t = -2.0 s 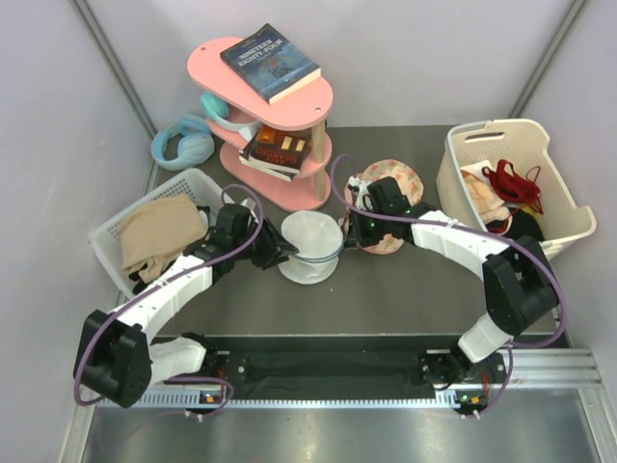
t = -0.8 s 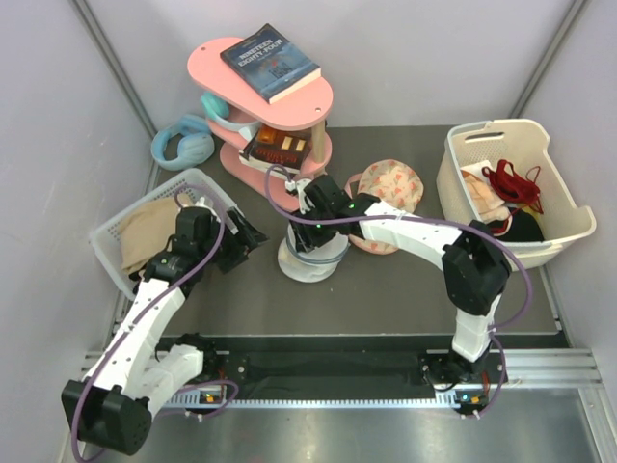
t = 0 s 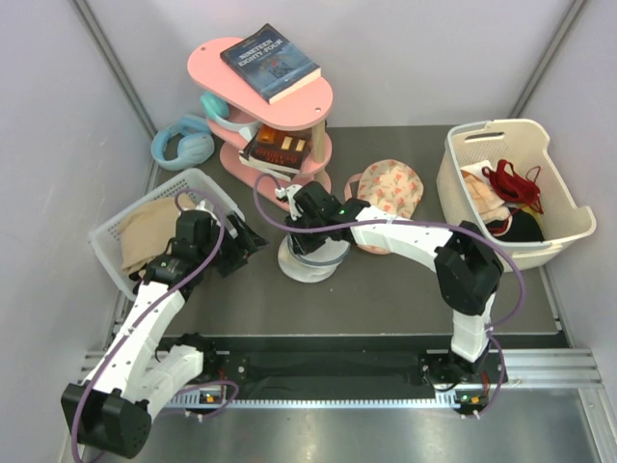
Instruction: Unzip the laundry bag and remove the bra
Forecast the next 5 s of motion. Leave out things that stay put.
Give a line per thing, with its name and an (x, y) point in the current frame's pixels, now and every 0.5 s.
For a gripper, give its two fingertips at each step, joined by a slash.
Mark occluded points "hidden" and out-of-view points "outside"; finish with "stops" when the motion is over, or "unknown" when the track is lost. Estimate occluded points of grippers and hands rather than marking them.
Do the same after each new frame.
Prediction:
white mesh laundry bag: (312, 249) (312, 248) (312, 248) (312, 251) (328, 253) (333, 259) (334, 260) (333, 260) (331, 260) (331, 261) (332, 268)
yellow bra with black straps: hidden hidden (308, 247) (310, 244) (307, 247) (307, 250) (306, 254) (305, 254) (303, 251) (303, 252) (304, 259)
robot's left gripper: (247, 260)/(267, 243) (270, 264)/(286, 252) (279, 258)/(295, 246) (287, 251)/(287, 251) (289, 254)/(289, 254) (286, 266)/(286, 266) stops
robot's right gripper: (295, 251)/(298, 249) (297, 245)/(297, 245) (298, 238)/(298, 238) (330, 234)/(330, 234) (386, 242)/(407, 244) (349, 226)/(373, 222) (300, 255)/(319, 244) (305, 248)/(325, 236) (306, 246)/(317, 239) (310, 242)/(310, 242) (309, 254)/(309, 254)

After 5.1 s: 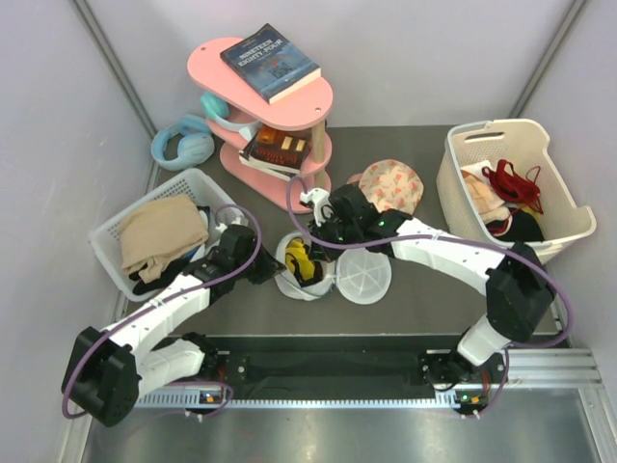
yellow bra with black straps: (304, 260) (299, 239) (321, 194) (411, 123) (499, 118) (503, 171) (507, 175) stops
robot's right gripper: (310, 256)/(310, 256) (313, 227)/(313, 227) (343, 181)/(343, 181) (442, 109)/(442, 109) (529, 95)/(529, 95) (542, 97)/(577, 119) (517, 92)/(555, 111) (373, 225)/(403, 227) (385, 261)/(395, 262) (383, 265)/(393, 266) (384, 270)/(384, 270)

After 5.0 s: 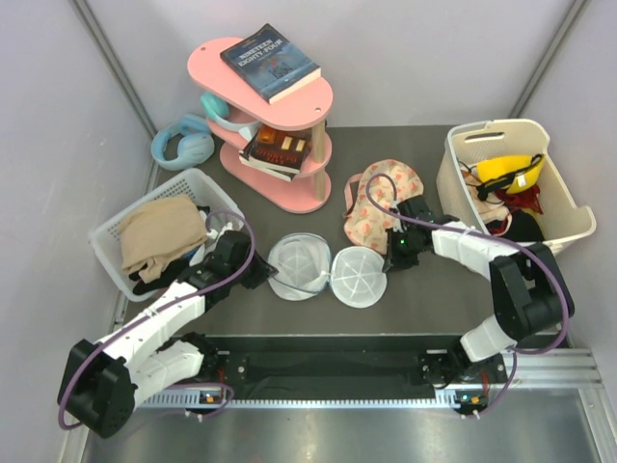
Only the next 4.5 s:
white mesh laundry bag: (327, 271) (331, 252) (315, 250) (307, 254) (301, 258) (295, 262) (296, 257) (299, 251) stops
robot's left gripper: (275, 271)/(275, 271) (277, 274)/(277, 274) (284, 272)/(284, 272) (283, 277)/(283, 277) (272, 279)/(284, 270) (244, 282)/(266, 263) (233, 267)/(258, 247) (227, 251)/(255, 233) (188, 220)/(217, 200) (182, 218)/(213, 199)
robot's right gripper: (384, 270)/(384, 270) (388, 227)/(388, 227) (355, 225)/(355, 225) (294, 239)/(294, 239) (268, 252)/(268, 252) (278, 274)/(278, 274) (263, 273)/(285, 262) (317, 242)/(341, 234) (402, 206)/(433, 207) (408, 206)/(440, 207)

